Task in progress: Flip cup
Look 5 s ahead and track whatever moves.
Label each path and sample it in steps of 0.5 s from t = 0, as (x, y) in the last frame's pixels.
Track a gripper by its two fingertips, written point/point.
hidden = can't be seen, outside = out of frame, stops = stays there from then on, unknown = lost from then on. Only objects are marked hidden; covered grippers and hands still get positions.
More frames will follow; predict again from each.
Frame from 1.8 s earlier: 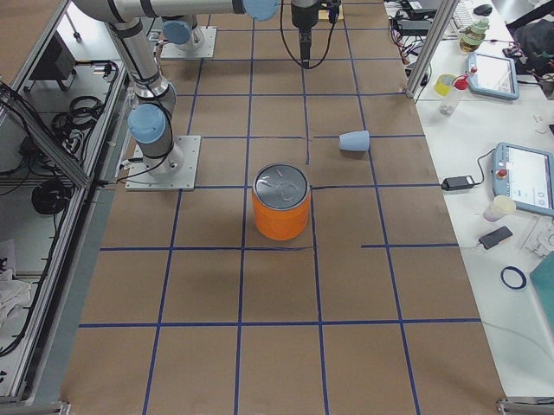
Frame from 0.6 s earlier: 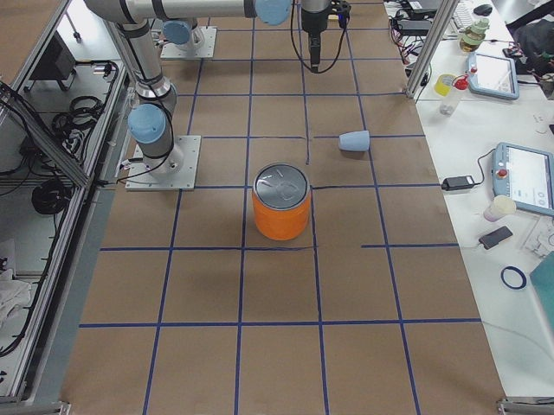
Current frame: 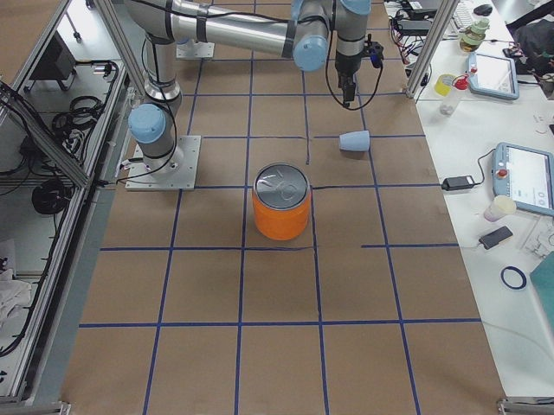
light blue cup: (354, 141) (354, 141) (354, 141) (352, 132) (349, 115) (344, 101) (335, 92) (326, 83) (318, 78) stops
robot's right gripper: (341, 87)/(346, 105) (355, 119)/(359, 137) (356, 132)/(359, 150) (356, 136)/(359, 153) (357, 128)/(361, 142) (340, 87)/(348, 99) (324, 71)/(338, 77) (316, 74)/(332, 73) (309, 80)/(325, 77) (305, 80)/(323, 77) (305, 71)/(324, 67)

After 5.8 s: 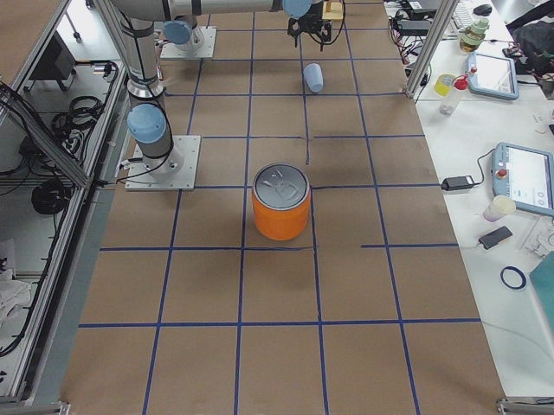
light blue cup: (313, 78) (313, 78) (313, 78) (313, 78) (313, 78) (313, 78) (313, 78) (314, 78) (319, 72) (330, 54) (328, 36)
robot's left gripper: outside outside (307, 22)/(312, 18) (310, 44)/(315, 39) (312, 56)/(317, 49) (314, 66)/(319, 60) (315, 72)/(320, 66) (318, 72)/(320, 69) (323, 65)/(324, 65) (336, 50)/(336, 49) (332, 34)/(333, 34)
robot's right gripper: (297, 47)/(321, 51) (298, 42)/(316, 53) (301, 39)/(309, 55) (304, 40)/(305, 58) (301, 39)/(301, 57) (298, 39)/(298, 56) (309, 34)/(309, 51) stops

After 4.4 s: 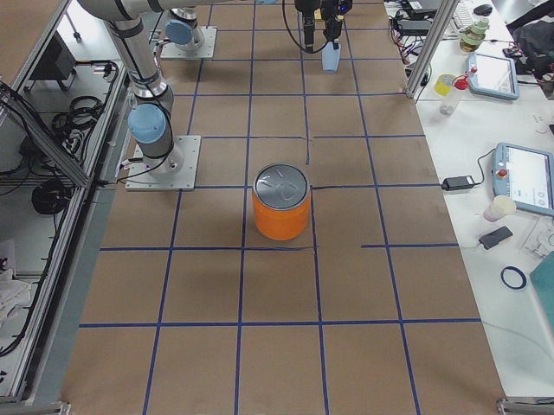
light blue cup: (331, 57) (328, 38) (331, 33) (334, 29) (337, 26) (334, 31) stops
robot's left gripper: (335, 51)/(336, 50) (333, 37)/(333, 38) (334, 19)/(334, 20) (337, 23)/(337, 24) (338, 27)/(338, 28) (337, 31)/(337, 32) (335, 23)/(337, 29) (316, 6)/(319, 17) outside/(301, 0) outside outside

